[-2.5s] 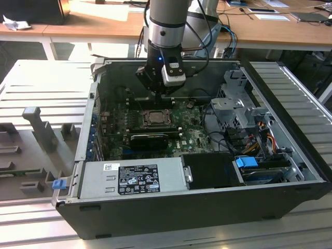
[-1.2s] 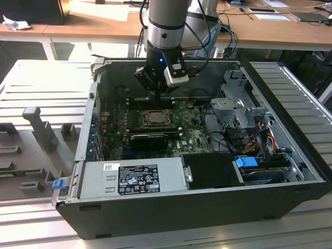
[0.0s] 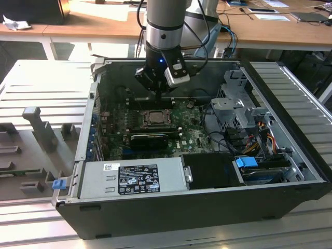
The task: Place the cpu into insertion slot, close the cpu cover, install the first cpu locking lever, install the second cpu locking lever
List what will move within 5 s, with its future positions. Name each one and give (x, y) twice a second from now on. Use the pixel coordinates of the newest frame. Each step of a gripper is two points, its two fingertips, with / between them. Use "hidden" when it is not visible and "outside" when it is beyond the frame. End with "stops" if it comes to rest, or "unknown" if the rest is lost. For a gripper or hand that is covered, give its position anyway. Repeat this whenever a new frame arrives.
gripper: (158, 101)/(158, 101) (156, 101)/(156, 101) (155, 101)/(154, 101) (152, 101)/(152, 101) (147, 101)/(147, 101) (146, 102)/(146, 102) (135, 103)/(135, 103) (131, 102)/(130, 102) (130, 101)/(130, 101) (130, 100)/(130, 100) (132, 100)/(132, 100)

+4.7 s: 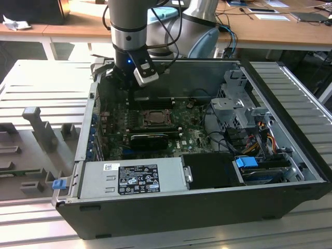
metal cpu locking lever: (138, 101) (139, 101) (140, 101) (141, 101) (142, 101) (146, 102) (149, 103) (153, 105) stops
gripper: (131, 100)/(131, 100) (133, 100)/(133, 100) (134, 100)/(133, 100) (135, 99)/(134, 99) (136, 99)/(136, 99) (138, 99)/(138, 99) (140, 99)/(140, 99) (142, 99)/(142, 99) (146, 99)/(146, 99) (148, 100)/(148, 100) (150, 102)/(150, 102)

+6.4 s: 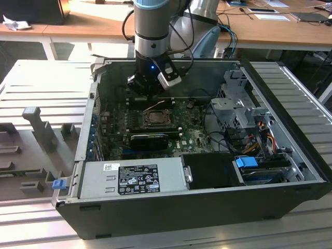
gripper: (150, 104)/(150, 104) (151, 105)/(150, 105) (159, 105)/(159, 105) (160, 105)/(160, 105) (160, 106)/(160, 106) (161, 108)/(161, 108) stops

